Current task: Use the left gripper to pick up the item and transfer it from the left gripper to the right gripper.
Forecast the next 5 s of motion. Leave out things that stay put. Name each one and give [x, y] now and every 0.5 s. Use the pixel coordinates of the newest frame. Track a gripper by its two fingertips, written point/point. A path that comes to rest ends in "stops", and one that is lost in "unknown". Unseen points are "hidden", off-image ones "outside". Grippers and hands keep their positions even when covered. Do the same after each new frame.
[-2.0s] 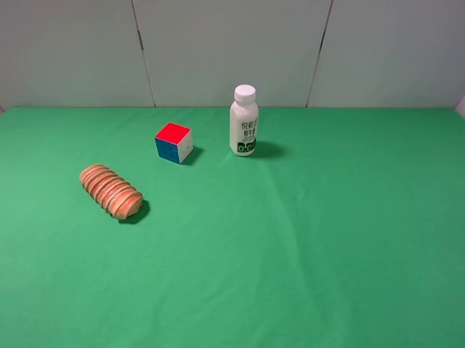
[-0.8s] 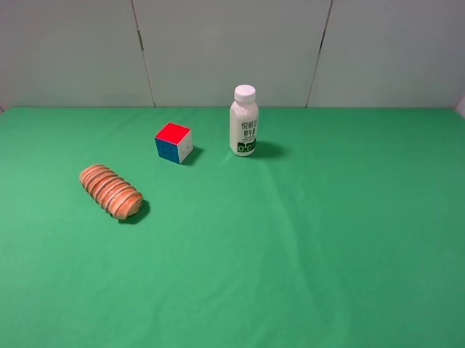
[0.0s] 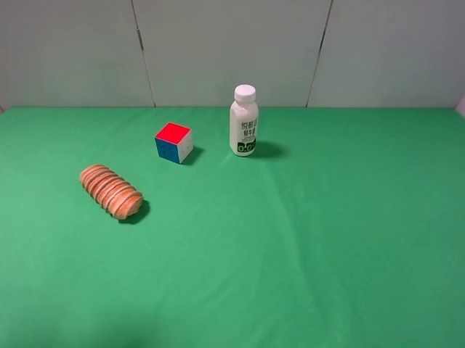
orange striped bread roll: [110, 191] [110, 191] [110, 191] [110, 191] [110, 191] [110, 191] [110, 192] [109, 192] [106, 187] [98, 169] [101, 155]
left gripper: outside [25, 160]/[0, 185] [87, 165]/[20, 190] [123, 184]/[60, 209] [142, 190]/[83, 217] [149, 193]/[96, 222] [148, 199]/[105, 224] [138, 203]/[114, 218] [131, 201]/[115, 211] [120, 186]/[102, 193] [113, 174]/[92, 175]

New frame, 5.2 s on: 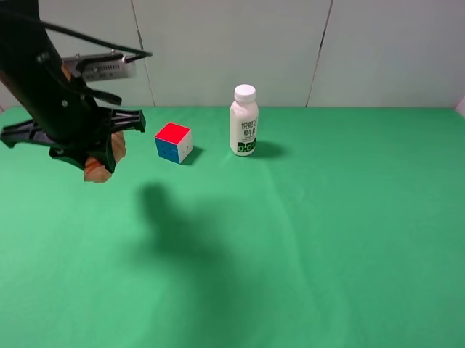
orange striped bread roll: [104, 152] [118, 129] [150, 137] [182, 153] [211, 167] [221, 163] [229, 158] [232, 153] [235, 149] [238, 147] [239, 146]
left gripper: [112, 171]/[89, 170] [117, 151]/[90, 142] [136, 164]/[113, 149] [155, 178]/[137, 159] [171, 188]/[159, 167] [181, 179]/[169, 159] [189, 172]/[178, 152] [194, 168]/[182, 149] [198, 166]/[185, 146] [200, 164]/[188, 144] [203, 163]/[190, 143]
right gripper: outside outside outside outside outside outside [383, 147]/[422, 169] [334, 124]/[362, 151] [314, 116]/[337, 148] [303, 111]/[321, 147] [264, 116]/[284, 150]

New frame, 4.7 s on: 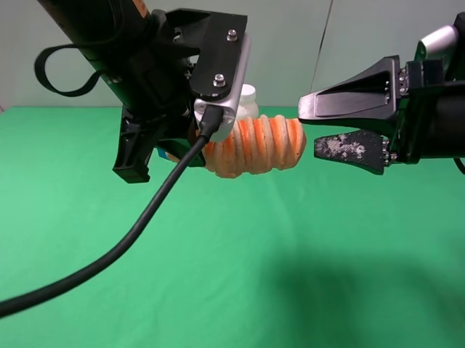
orange striped bread roll: [238, 146] [240, 146] [240, 146] [240, 147] [240, 149] [240, 150] [239, 151] [238, 153] [241, 159] [242, 163] [248, 167]
left gripper: [201, 163]/[189, 144] [204, 162]/[191, 143] [204, 162]/[191, 143] [205, 167]/[196, 139] [208, 176]/[204, 130] [212, 188]/[214, 121] [184, 170]/[191, 94] [115, 130]/[105, 48] [37, 124]/[20, 31] outside outside
right gripper: [299, 109]/[315, 147] [245, 119]/[267, 151] [236, 108]/[257, 140] [241, 123]/[256, 136] [244, 128]/[254, 131] [244, 129]/[254, 131] [245, 129]/[255, 131] [245, 129]/[255, 132] [246, 137]/[257, 138] [248, 140]/[258, 142] [252, 146]/[262, 146]

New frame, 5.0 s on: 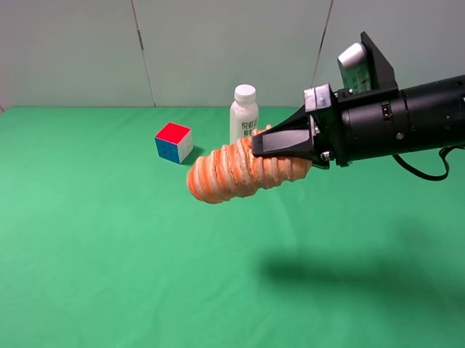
orange striped bread roll: [248, 167] [250, 167] [251, 168] [254, 171] [276, 191] [306, 192] [321, 174] [333, 171] [345, 177] [346, 183] [344, 187]
right gripper: [252, 146]/[262, 146] [254, 146]/[263, 146] [255, 147]/[264, 147] [257, 150]/[266, 150] [275, 172]/[288, 170] [306, 174]/[319, 174] [321, 157]/[334, 160] [334, 154]/[347, 158] [348, 163]/[361, 167] [349, 166]/[377, 173] [347, 162]/[390, 173]

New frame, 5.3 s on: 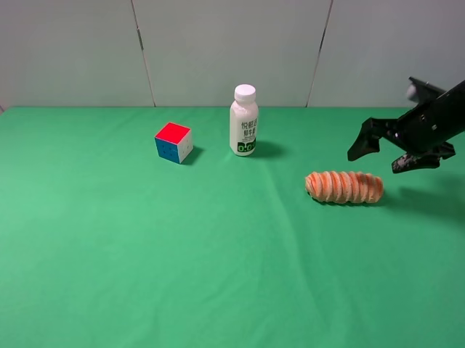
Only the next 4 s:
right gripper: [349, 157]/[393, 168] [382, 125]/[436, 135] outside outside outside outside outside outside outside

